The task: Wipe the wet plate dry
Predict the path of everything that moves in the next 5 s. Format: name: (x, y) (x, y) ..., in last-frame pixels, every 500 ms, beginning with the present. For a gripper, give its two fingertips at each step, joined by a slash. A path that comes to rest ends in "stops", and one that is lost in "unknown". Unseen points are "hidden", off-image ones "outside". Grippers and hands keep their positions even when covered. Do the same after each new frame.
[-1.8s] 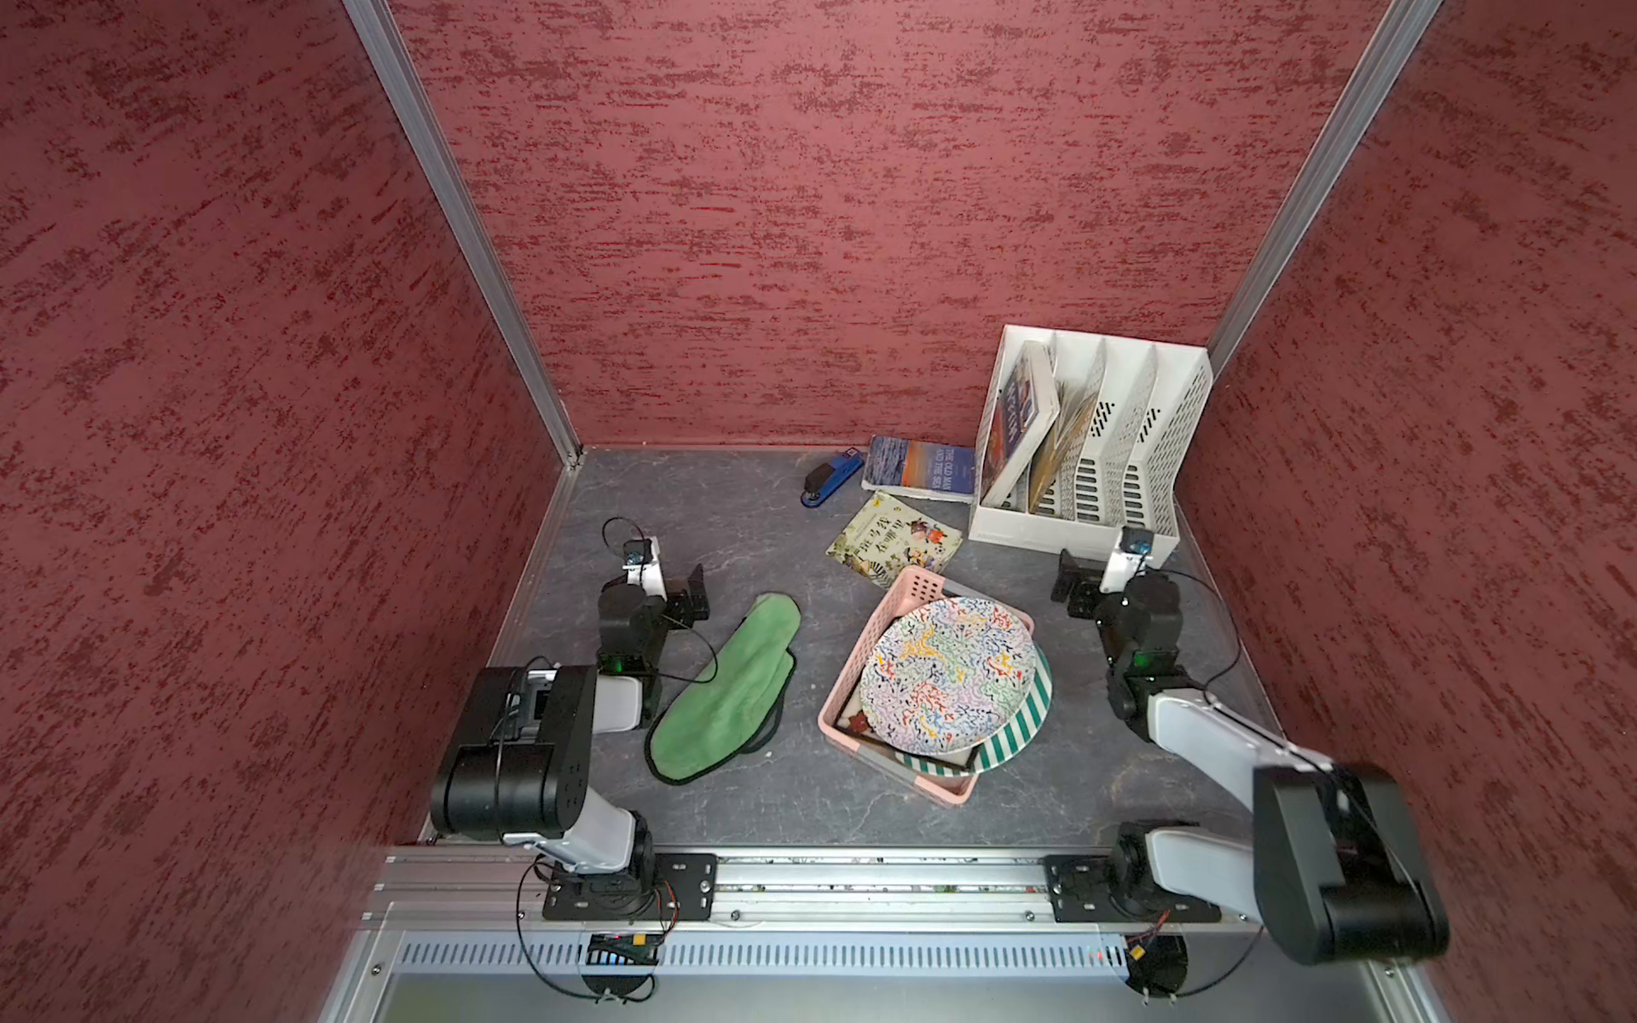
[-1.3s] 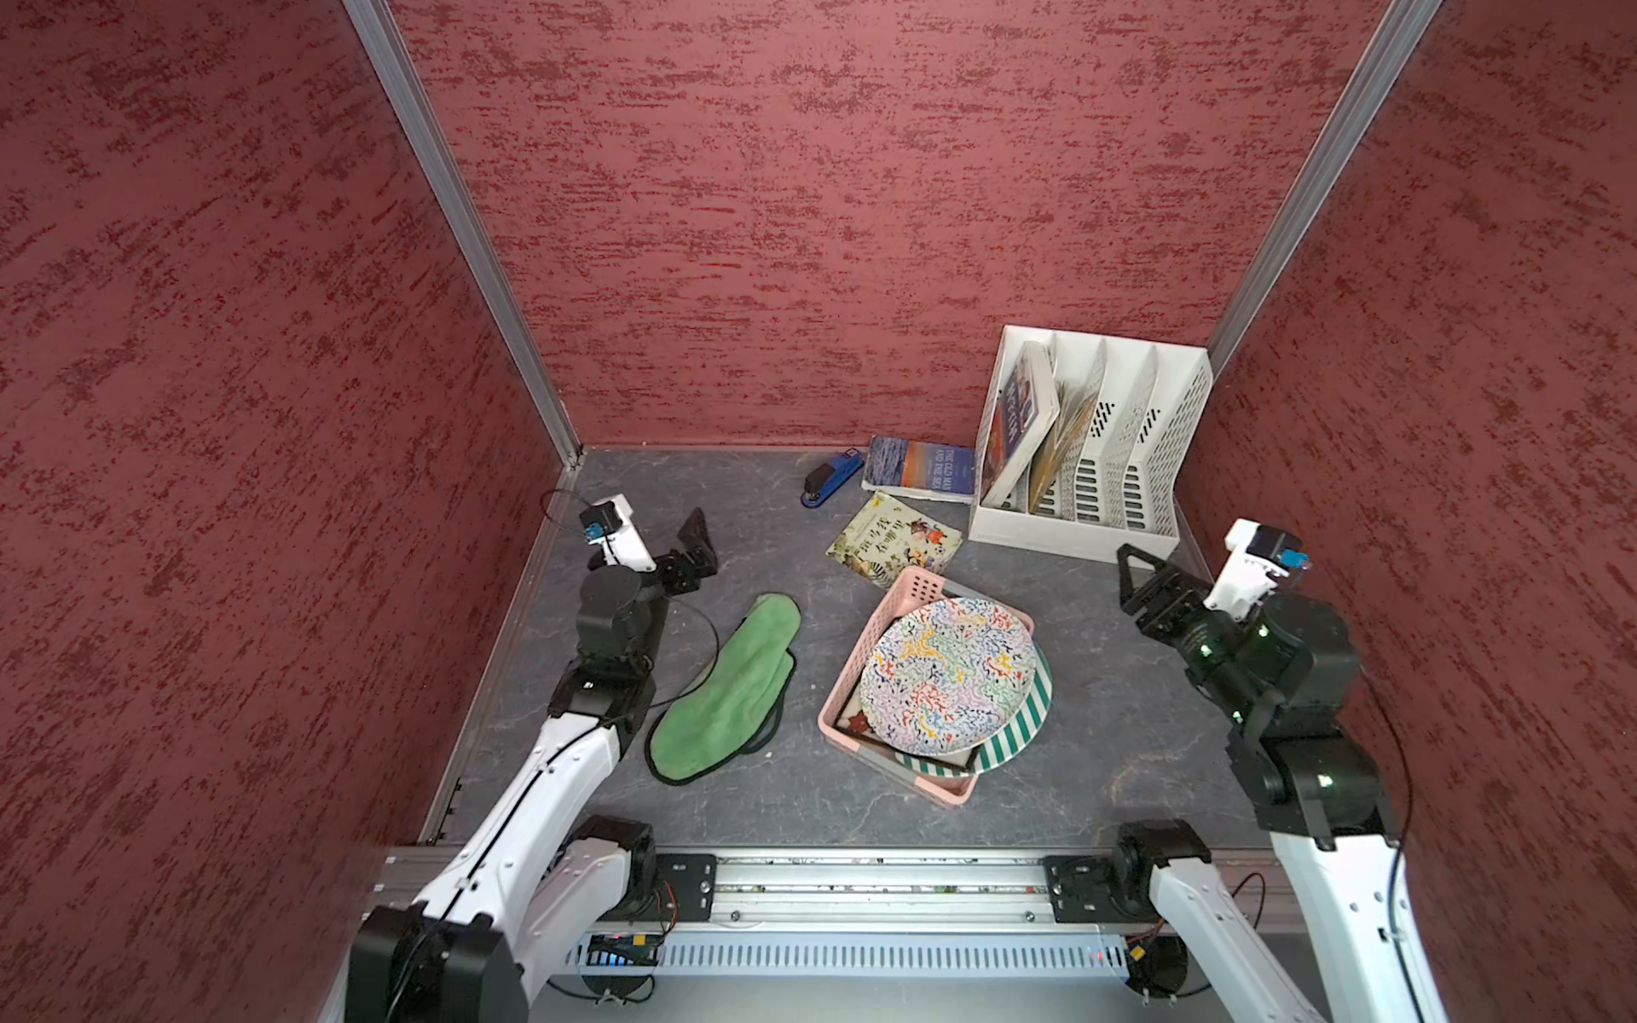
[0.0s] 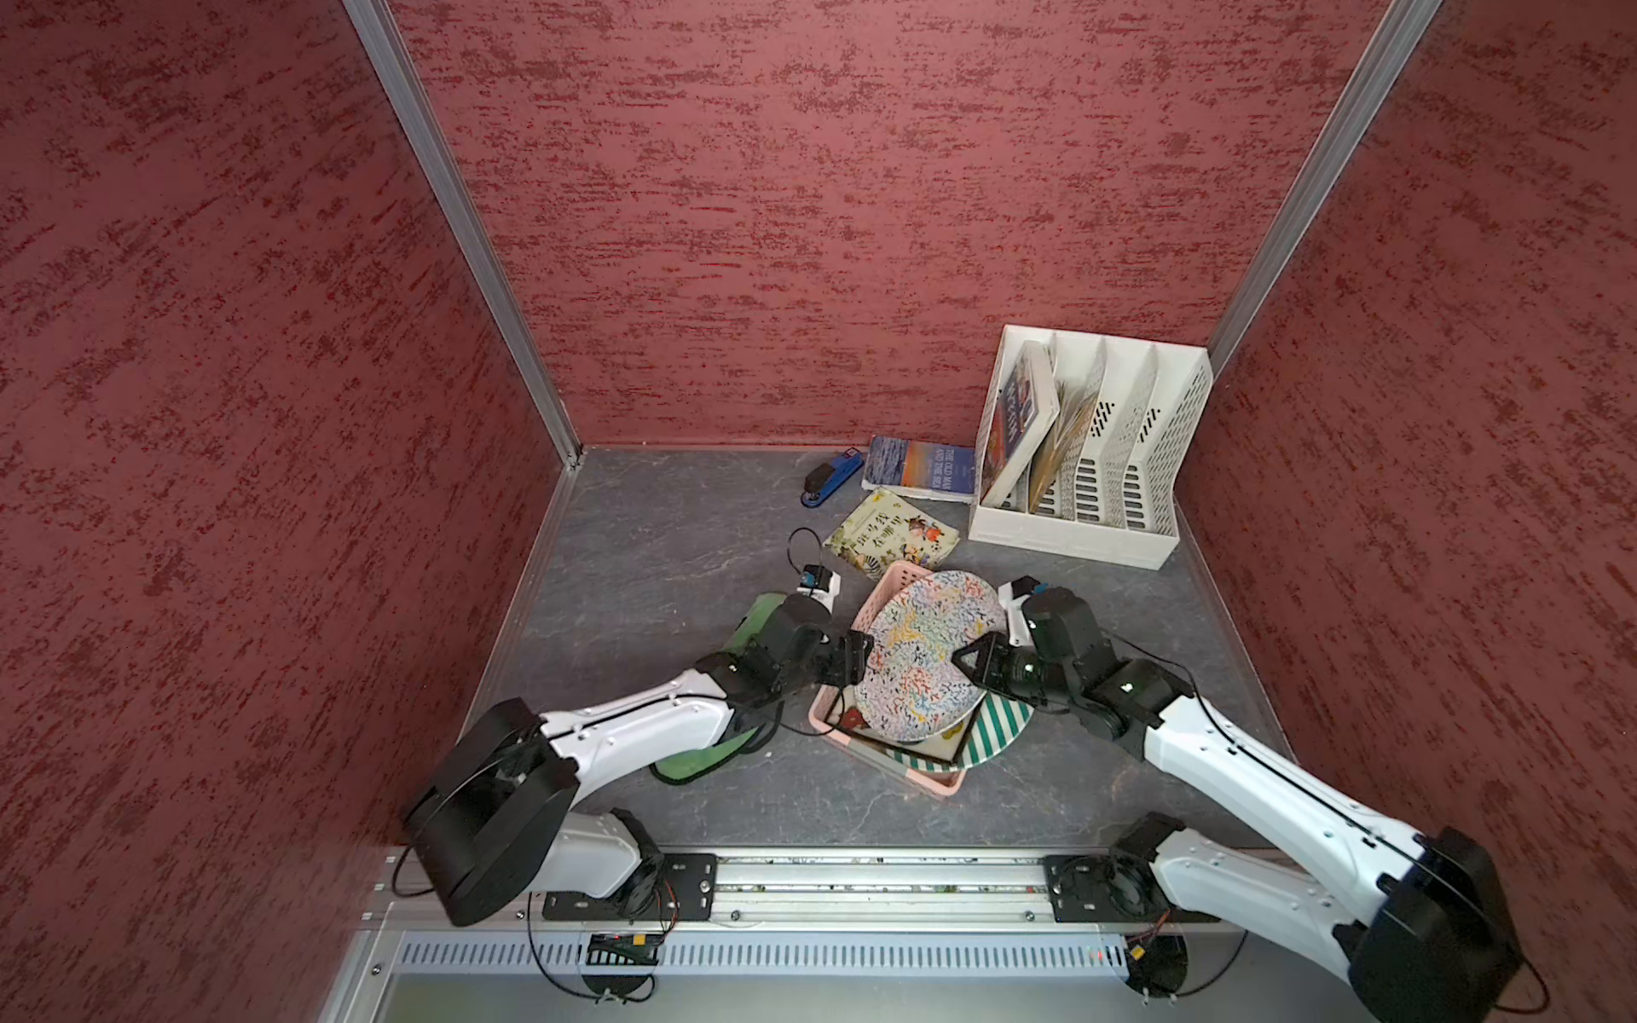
round multicoloured speckled plate: (929, 655) (969, 606) (940, 618) (933, 649) (930, 639) (927, 619) (910, 624) (912, 619) (936, 587) (970, 565) (1008, 458)
green cloth: (726, 691) (726, 691) (726, 691) (743, 674) (782, 631) (825, 583) (896, 560) (922, 565) (949, 566) (895, 545) (854, 488)
robot's left gripper: (830, 636)/(872, 642) (734, 641)/(800, 633) (707, 688)/(773, 669) (734, 685)/(766, 675) (842, 614)/(847, 615) (938, 627)/(943, 629) (853, 562)/(858, 563) (894, 597)/(898, 599) (932, 591)/(936, 593) (859, 563)/(863, 564) (866, 482)/(866, 482)
robot's right gripper: (951, 658)/(962, 663) (997, 625)/(1002, 626) (964, 638)/(968, 637) (971, 664)/(975, 662) (938, 642)/(943, 642) (961, 614)/(964, 616) (931, 645)/(934, 645) (967, 615)/(971, 614) (928, 655)/(930, 655) (996, 591)/(998, 592) (1047, 507)/(1043, 506)

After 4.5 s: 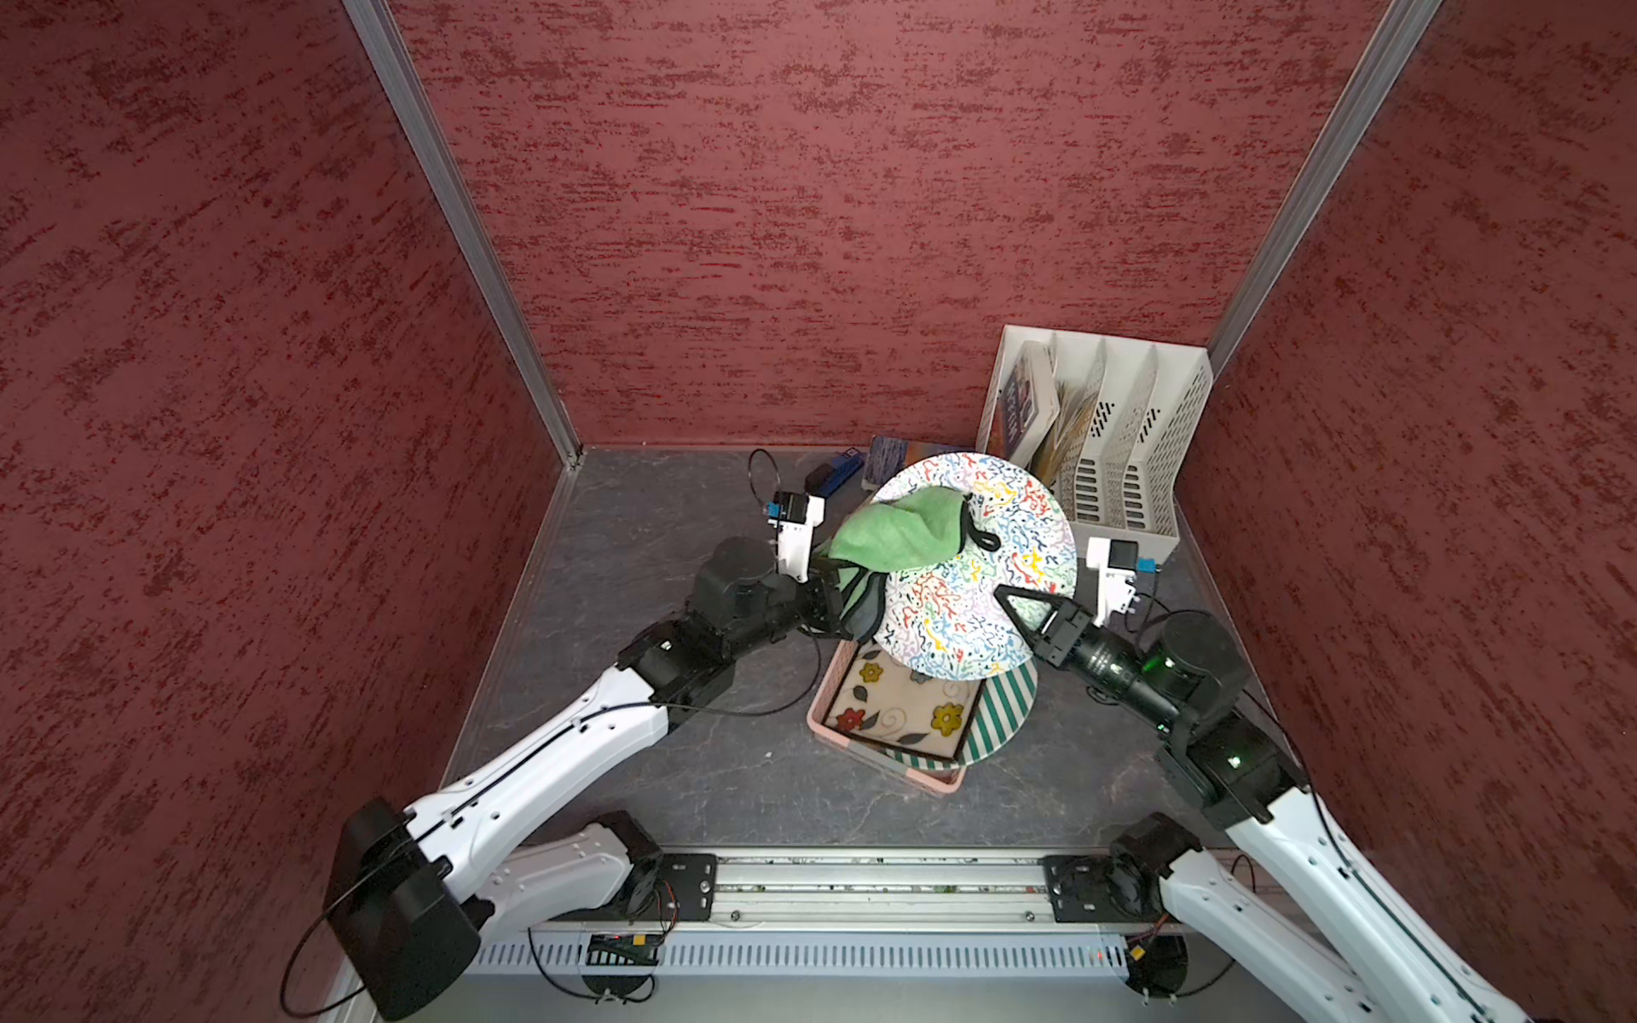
round multicoloured speckled plate: (969, 565) (1008, 458) (957, 483) (975, 432) (925, 443) (967, 431) (969, 470) (963, 502) (994, 500) (1026, 497) (1051, 440)
green cloth: (895, 545) (854, 488) hidden hidden hidden (934, 552) (940, 526) (938, 516) (927, 527) (917, 538) (872, 481)
robot's left gripper: (859, 563)/(863, 564) (866, 482)/(866, 482) (944, 486)/(943, 489) (938, 484)/(936, 486) (971, 486)/(970, 488) (934, 579)/(933, 581) (972, 513)/(978, 516) (905, 474)/(911, 476) (892, 502)/(897, 504) (961, 525)/(965, 528) (859, 462)/(859, 462)
robot's right gripper: (996, 591)/(998, 592) (1047, 507)/(1043, 506) (1009, 520)/(1003, 519) (1021, 480)/(1016, 480) (951, 537)/(946, 534) (1050, 448)/(1049, 449) (986, 493)/(987, 494) (935, 601)/(937, 601) (997, 559)/(999, 560) (976, 592)/(978, 593) (1084, 484)/(1081, 485)

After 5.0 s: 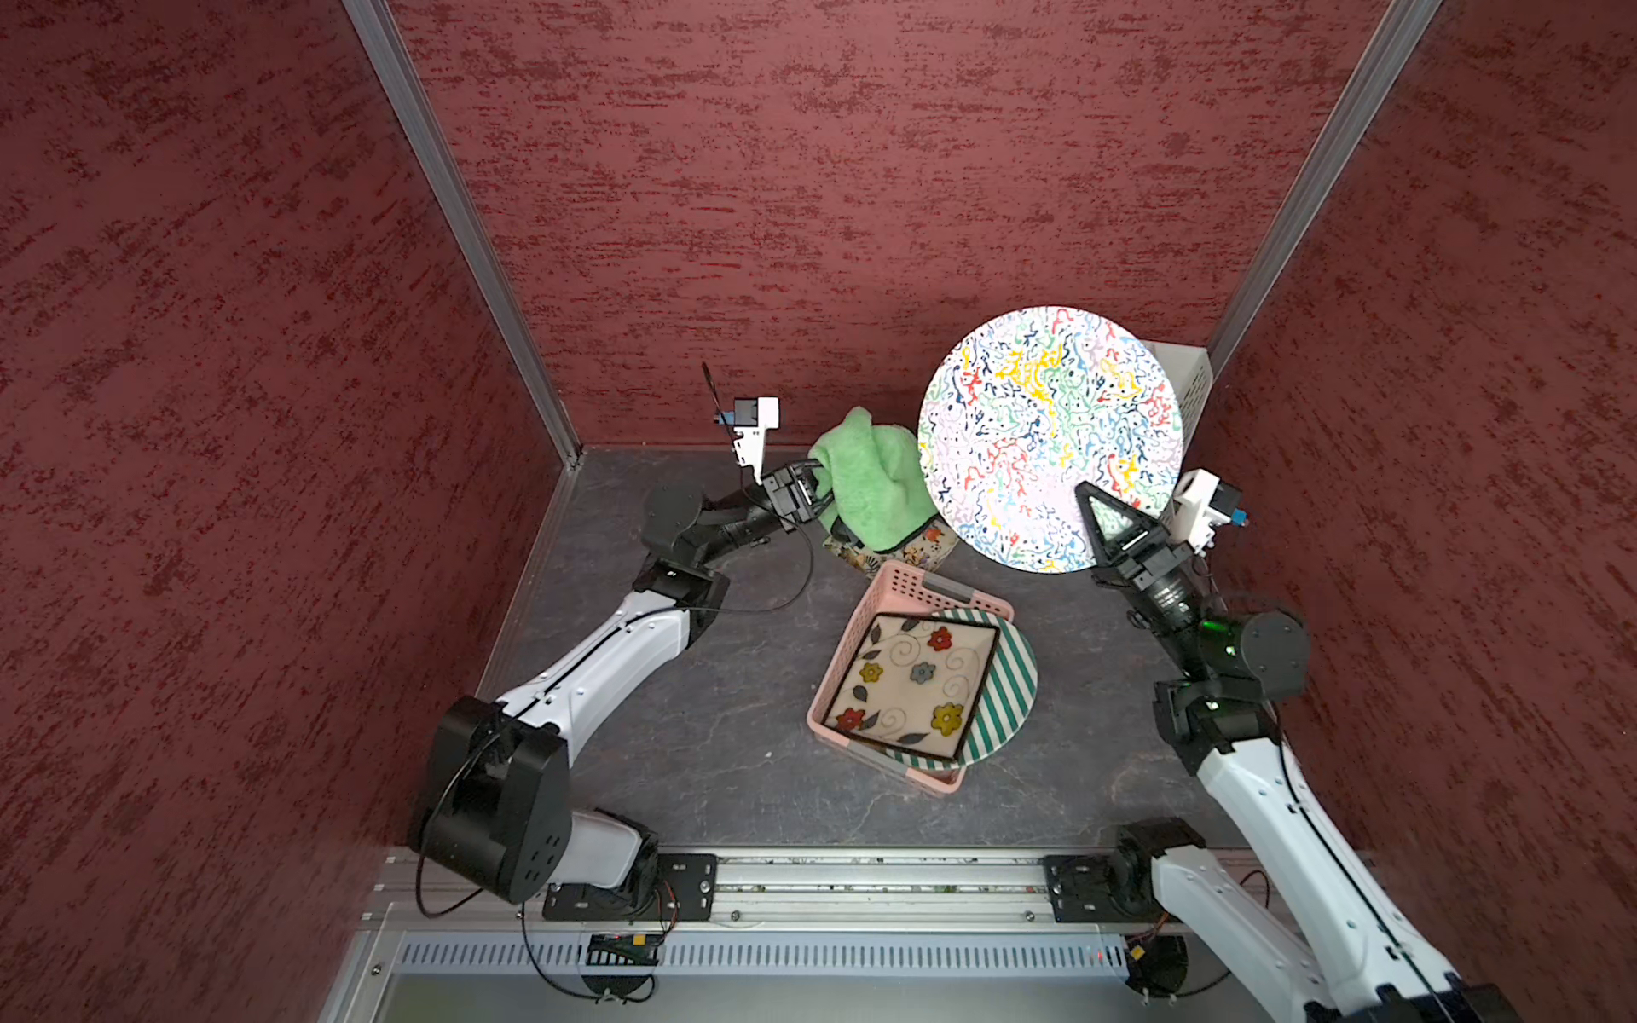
round multicoloured speckled plate: (1051, 440) (998, 486) (1021, 396) (945, 478) (977, 449) (953, 503) (918, 552) (963, 501) (958, 475) (1058, 458) (1124, 546)
green cloth: (872, 481) (885, 445) (952, 517) hidden (954, 540) (910, 507) (938, 520) (894, 516) hidden (854, 540) (830, 556)
robot's left gripper: (859, 462)/(859, 462) (908, 429)/(906, 430) (964, 487)/(962, 487) (966, 494)/(964, 495) (936, 531)/(941, 533) (854, 482)/(860, 483) (957, 516)/(962, 519) (877, 517)/(882, 518) (876, 456)/(876, 456) (889, 533)/(889, 533) (827, 535)/(831, 536)
robot's right gripper: (1084, 484)/(1081, 485) (1041, 525)/(1036, 524) (1057, 446)/(1052, 447) (1014, 488)/(1009, 487) (1030, 469)/(1030, 470) (968, 555)/(970, 555) (946, 574)/(948, 575) (1013, 534)/(1015, 536) (992, 527)/(989, 527) (1065, 475)/(1063, 477) (1153, 573)/(1156, 578)

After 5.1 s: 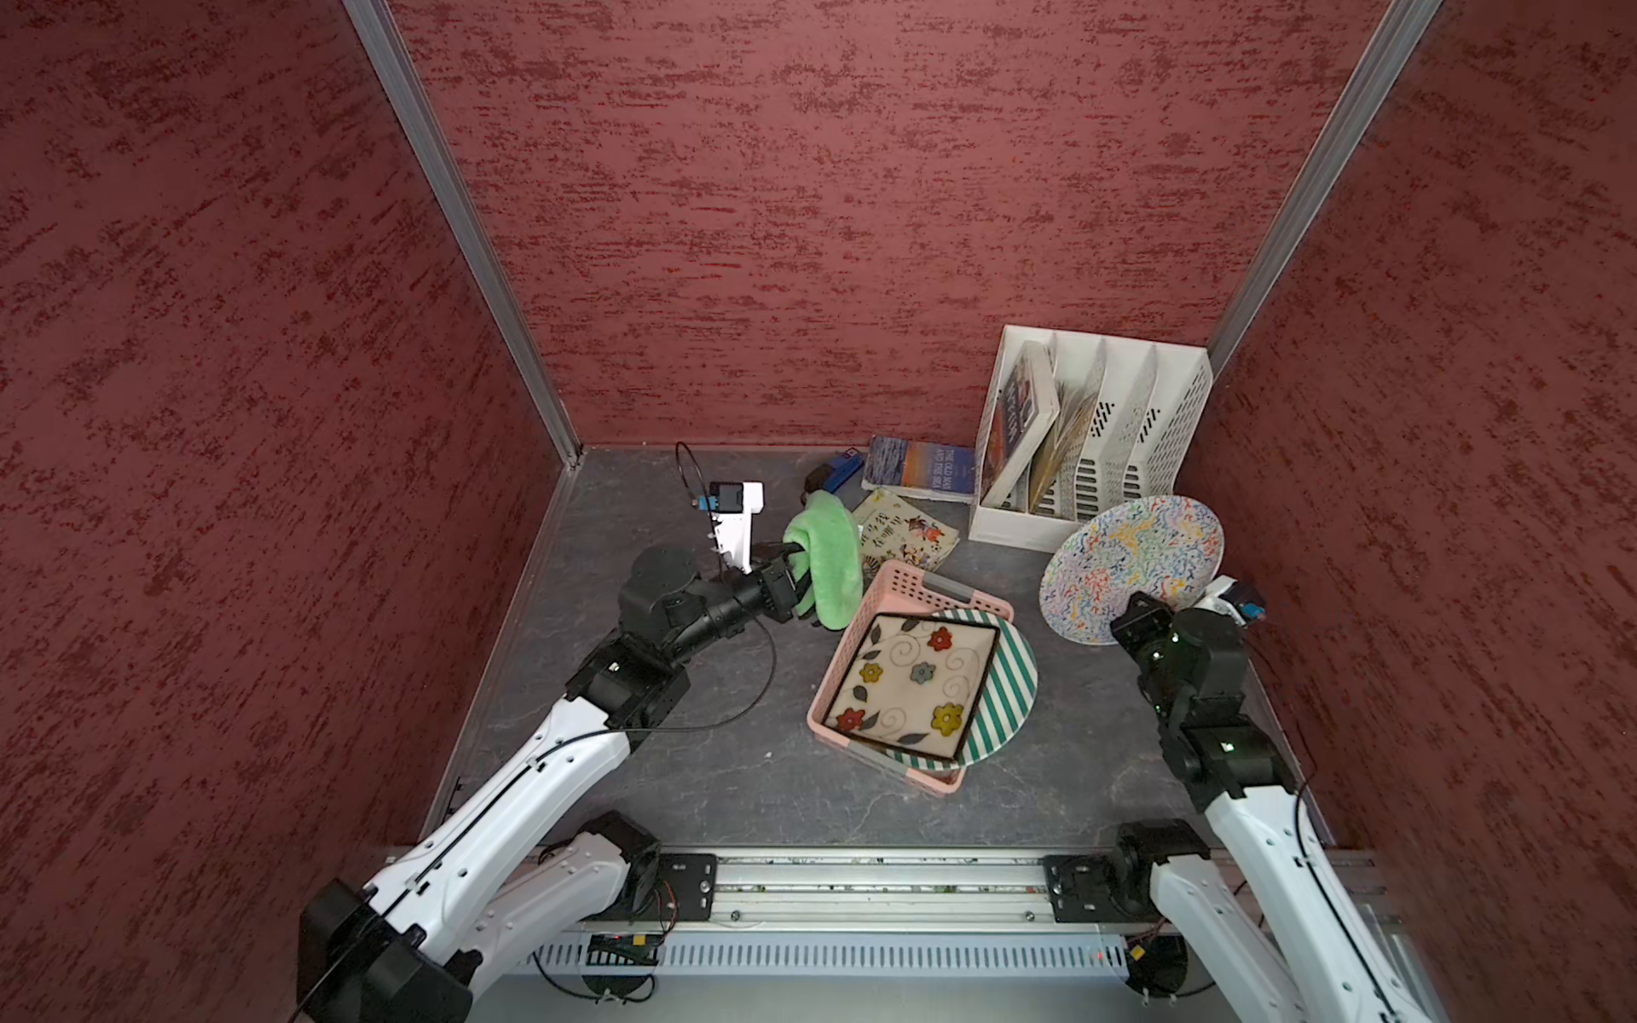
round multicoloured speckled plate: (1131, 570) (1097, 614) (1098, 623) (1099, 632) stops
square floral plate: (911, 688) (911, 688) (911, 688) (911, 688) (911, 688) (902, 674) (915, 647) (920, 616) (880, 652) (893, 636) (948, 565)
green and white striped plate: (952, 688) (952, 688) (952, 688) (952, 688) (952, 688) (939, 686) (924, 677) stops
green cloth: (824, 560) (826, 563) (810, 585) (793, 608) (787, 629) (789, 630) (880, 625) (894, 598) (911, 565) (944, 573) (900, 538)
robot's left gripper: (827, 543)/(830, 544) (826, 548)/(830, 549) (793, 567)/(797, 566) (766, 586)/(770, 585) (780, 613)/(784, 613) (787, 624)/(791, 623) (856, 593)/(860, 595) (943, 618)/(948, 620) (900, 552)/(904, 554) (887, 561)/(891, 562) (871, 546)/(874, 547)
robot's right gripper: (1135, 594)/(1139, 599) (1101, 637)/(1103, 643) (1104, 633)/(1141, 687) (1058, 629)/(1078, 646) (970, 679)/(1005, 693) (932, 656)/(947, 665) (957, 634)/(963, 637) (961, 585)/(965, 590) (925, 629)/(929, 631) (978, 588)/(981, 591) (1014, 550)/(1013, 555)

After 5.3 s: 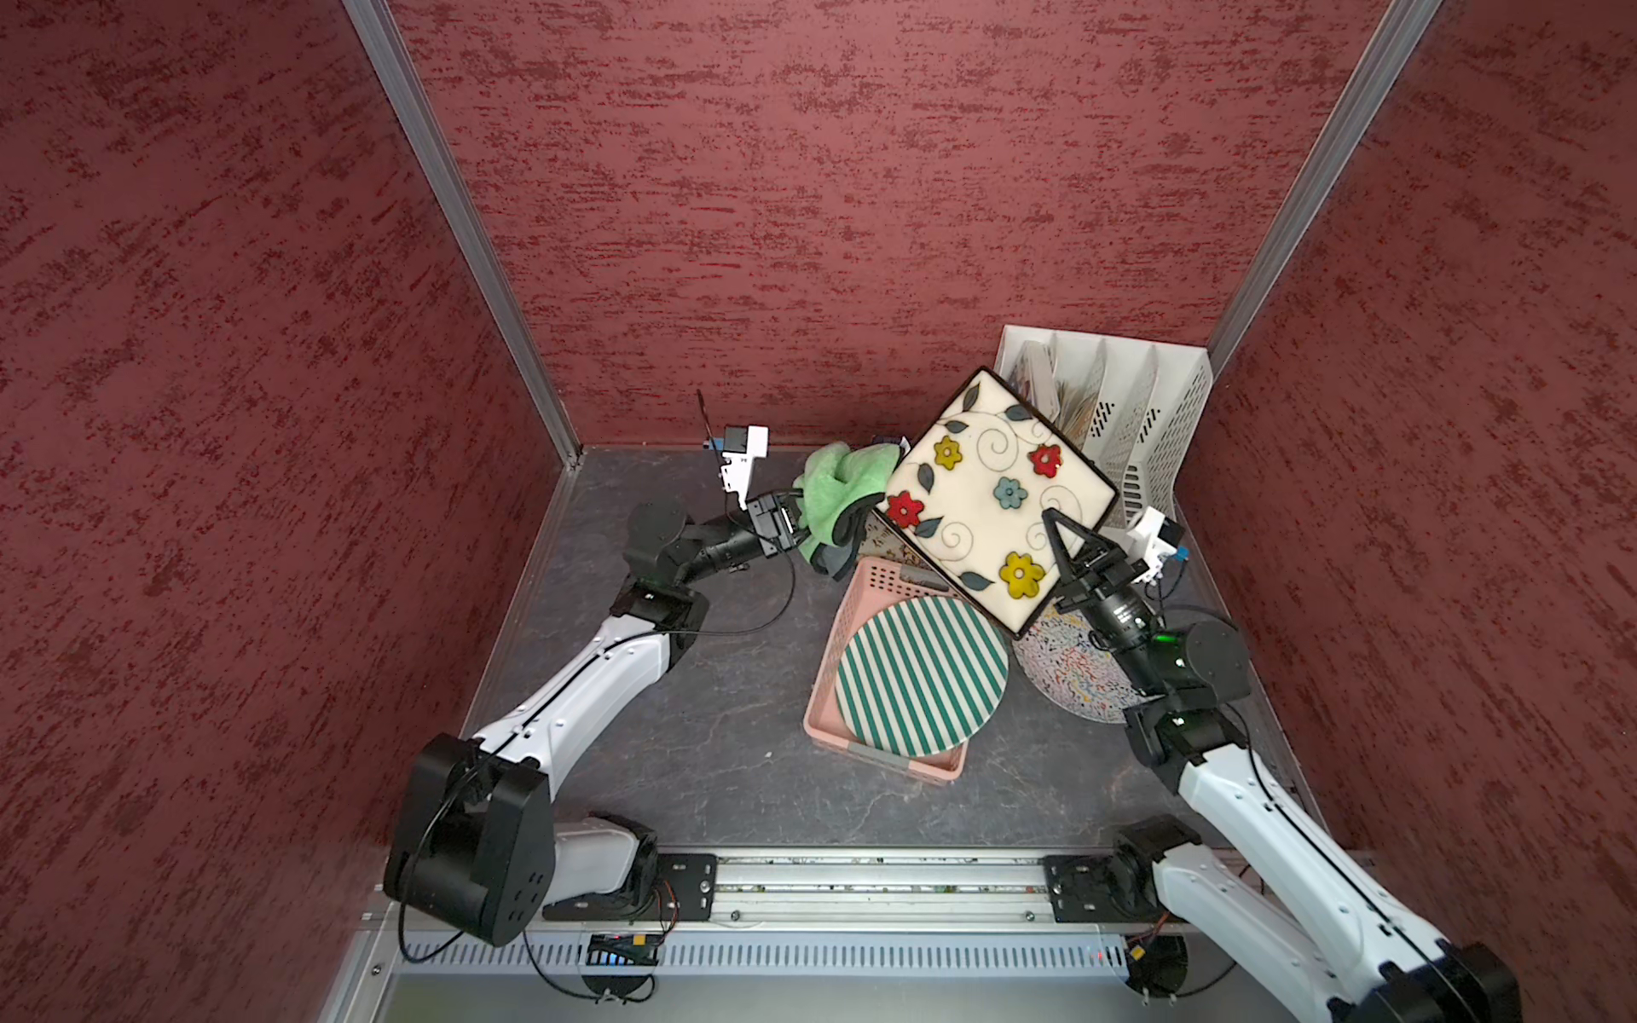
square floral plate: (998, 501) (939, 541) (962, 540) (933, 513) (958, 470) (938, 444) (952, 467) (913, 566) (956, 556) (949, 535) (911, 524)
green cloth: (844, 501) (875, 474) (852, 475) (856, 459) (868, 502) (902, 559) (918, 557) (885, 508) (897, 560) (837, 537) (808, 501)
robot's left gripper: (841, 496)/(842, 495) (884, 450)/(883, 450) (836, 457)/(836, 458) (923, 473)/(923, 473) (942, 521)/(941, 522) (940, 507)/(938, 507) (934, 584)/(936, 587) (859, 504)/(864, 505) (905, 565)/(910, 568) (833, 527)/(835, 527) (855, 500)/(854, 500)
robot's right gripper: (1050, 510)/(1044, 514) (986, 527)/(981, 531) (1038, 543)/(1032, 543) (991, 513)/(984, 514) (1035, 457)/(1028, 458) (991, 472)/(984, 471) (1028, 459)/(1029, 462) (968, 538)/(973, 540) (986, 562)/(990, 565) (990, 536)/(990, 541) (975, 523)/(971, 526)

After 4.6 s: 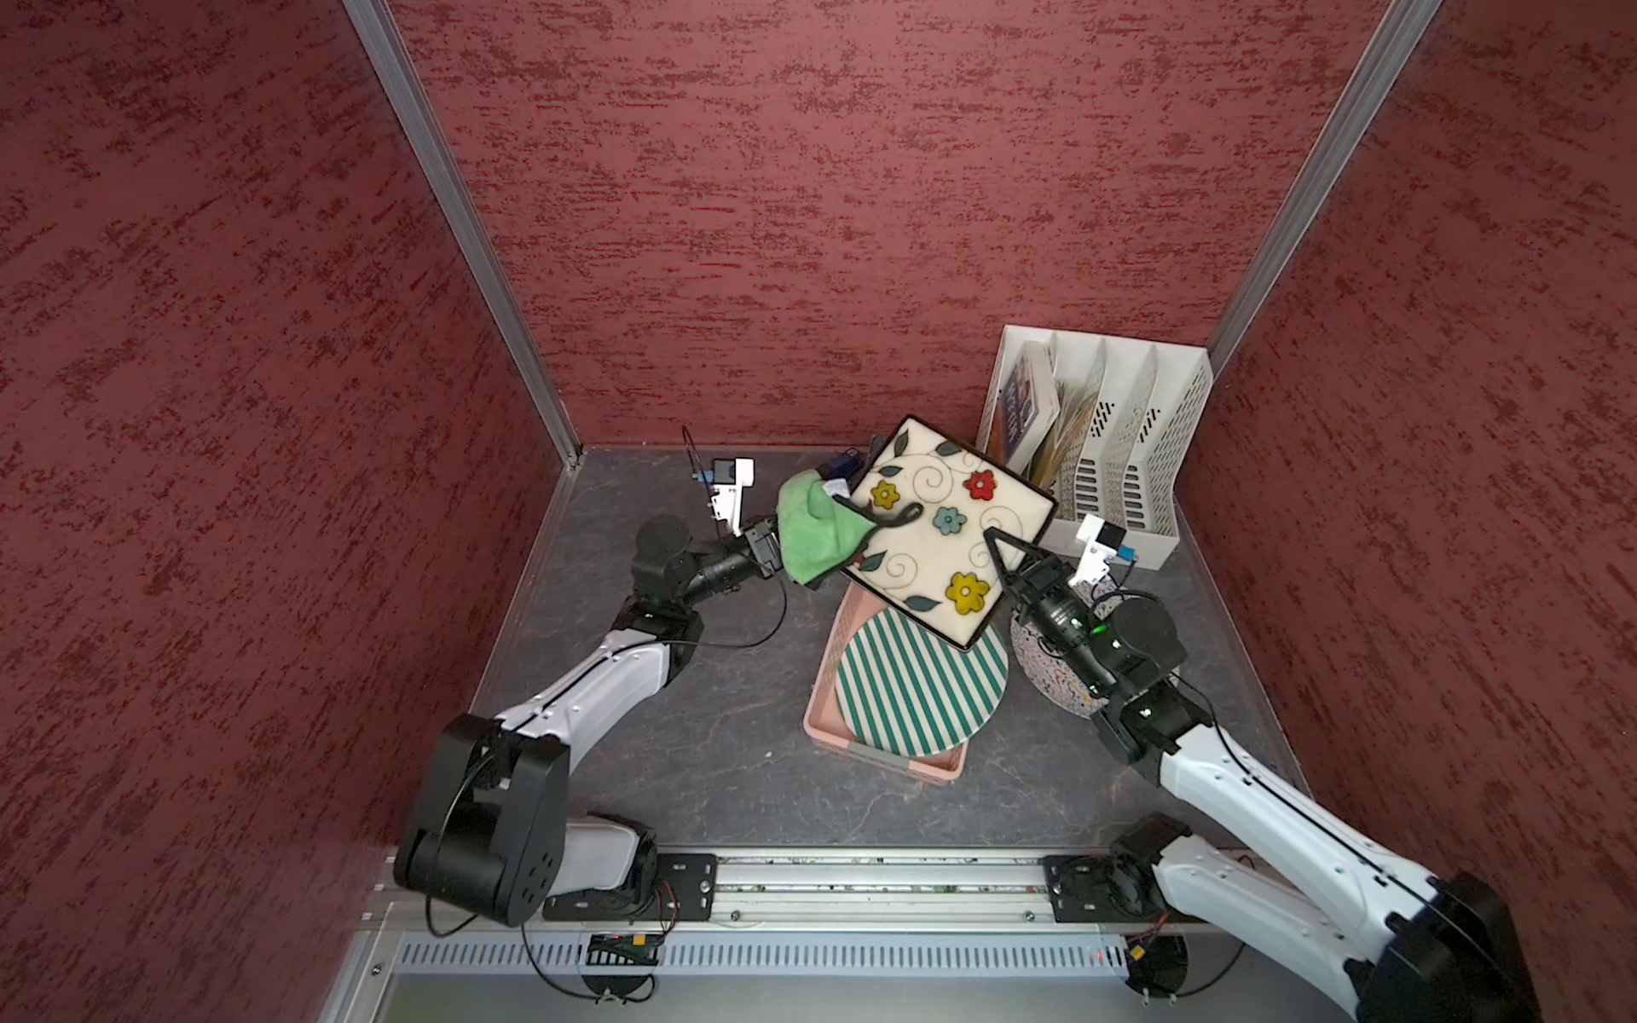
square floral plate: (944, 532) (935, 524) (1056, 524) (1125, 563) (1120, 631) (1119, 647) (1114, 652) stops
green and white striped plate: (921, 675) (921, 675) (921, 675) (921, 675) (921, 675) (919, 674) (916, 673) (913, 671) (906, 663) (913, 637) (887, 587)
green cloth: (821, 527) (804, 508) (783, 542) (773, 568) (778, 575) (778, 587) (778, 615) (778, 643) (788, 665) (797, 624) (911, 624)
robot's left gripper: (822, 519)/(823, 519) (870, 497)/(869, 498) (870, 560)/(870, 562) (807, 561)/(809, 563) (807, 570)/(810, 570) (797, 568)/(800, 568) (766, 602)/(770, 600) (775, 646)/(780, 645) (812, 662)/(816, 661) (806, 641)/(810, 640) (911, 616)/(916, 618)
robot's right gripper: (988, 530)/(987, 535) (974, 521)/(971, 524) (1062, 482)/(1060, 485) (1174, 591)/(1178, 600) (1151, 646)/(1156, 655) (1135, 692)/(1142, 717) (1130, 625)/(1151, 662) (984, 658)/(1019, 673) (961, 642)/(974, 649) (935, 637)/(939, 638) (919, 590)/(921, 591)

